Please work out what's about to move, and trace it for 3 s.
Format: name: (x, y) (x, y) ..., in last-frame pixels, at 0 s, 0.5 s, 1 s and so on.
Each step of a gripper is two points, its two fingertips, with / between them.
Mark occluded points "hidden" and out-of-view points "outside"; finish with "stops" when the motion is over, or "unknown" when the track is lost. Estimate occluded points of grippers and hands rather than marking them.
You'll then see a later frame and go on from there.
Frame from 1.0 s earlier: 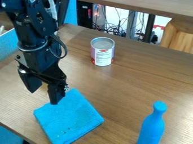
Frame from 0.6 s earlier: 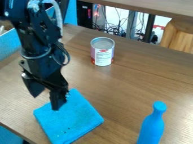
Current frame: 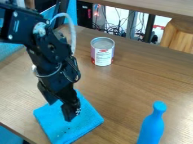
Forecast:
blue folded cloth: (68, 117) (68, 117) (68, 117) (89, 109) (110, 100) (130, 92) (143, 87)
black robot gripper: (50, 105)/(68, 121) (56, 108)/(73, 124) (64, 109)/(81, 123) (89, 101)/(106, 115) (114, 93)/(131, 106) (133, 85)/(151, 97) (145, 81)/(163, 91)

